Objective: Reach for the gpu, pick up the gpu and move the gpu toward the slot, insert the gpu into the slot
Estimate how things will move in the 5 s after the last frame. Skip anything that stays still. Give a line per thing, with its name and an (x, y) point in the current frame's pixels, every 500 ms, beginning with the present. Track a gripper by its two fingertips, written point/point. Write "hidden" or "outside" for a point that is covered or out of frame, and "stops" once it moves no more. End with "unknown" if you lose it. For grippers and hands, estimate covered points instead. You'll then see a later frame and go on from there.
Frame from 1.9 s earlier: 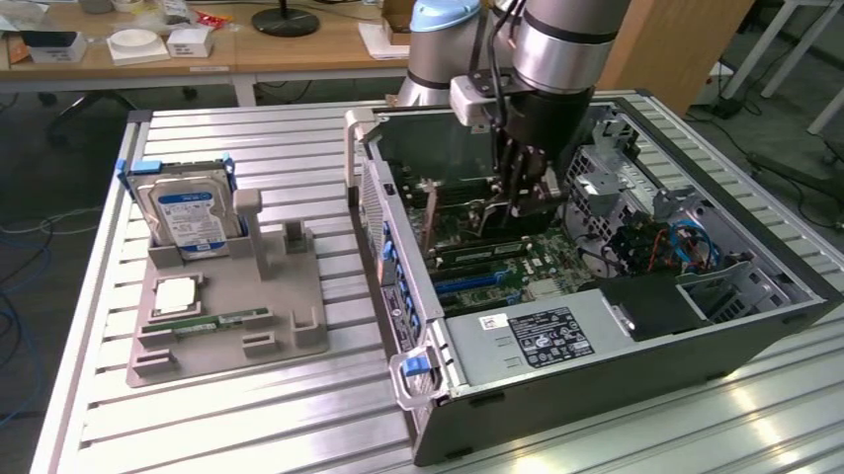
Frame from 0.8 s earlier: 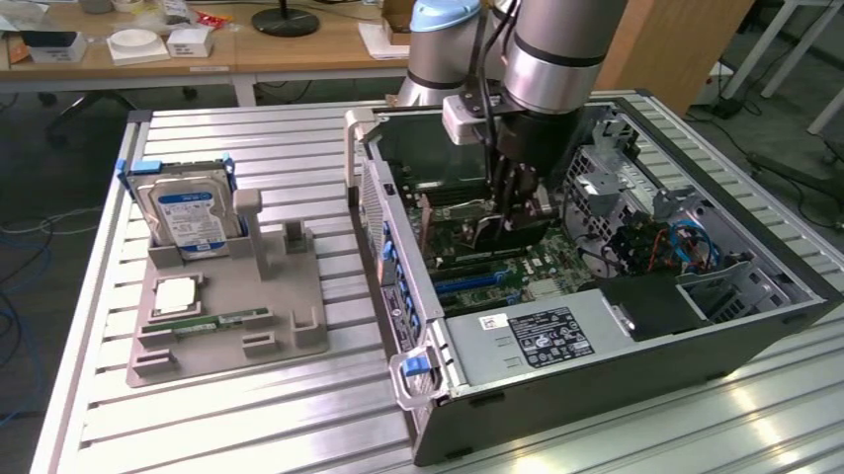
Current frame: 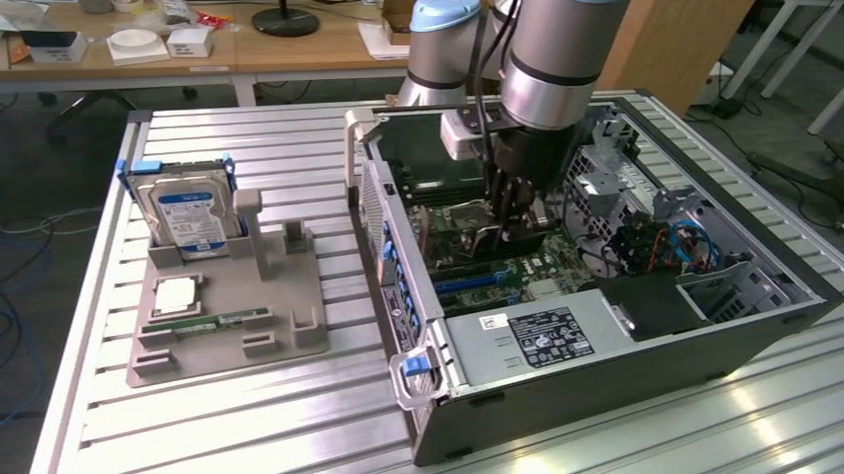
black graphics card: (484, 241) (482, 245) (481, 248) (480, 251) (479, 252) (478, 255) (477, 257) stops
gripper: (496, 236)/(501, 246) (495, 241)/(500, 251) (493, 244)/(498, 254) (492, 246)/(496, 256) (490, 247)/(495, 257) (488, 249)/(493, 259) (486, 252)/(491, 263) stops

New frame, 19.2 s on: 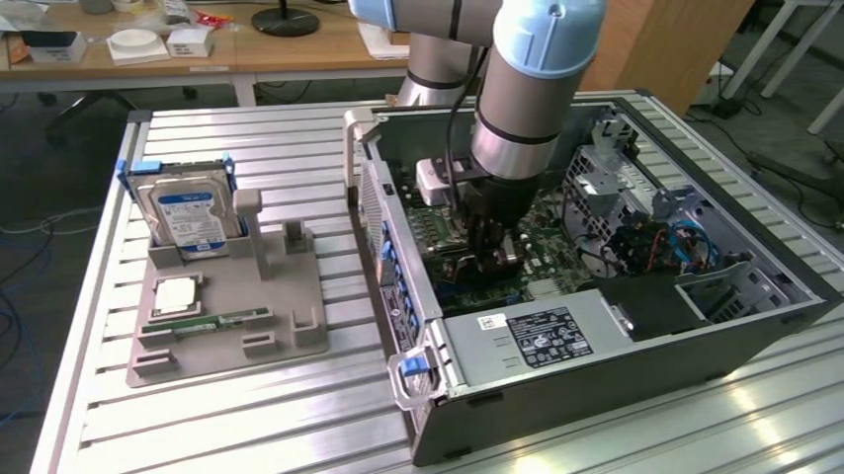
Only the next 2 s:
gripper: (474, 265)/(478, 275) (474, 259)/(480, 274) (477, 251)/(483, 266) (478, 245)/(485, 260) (480, 248)/(484, 256)

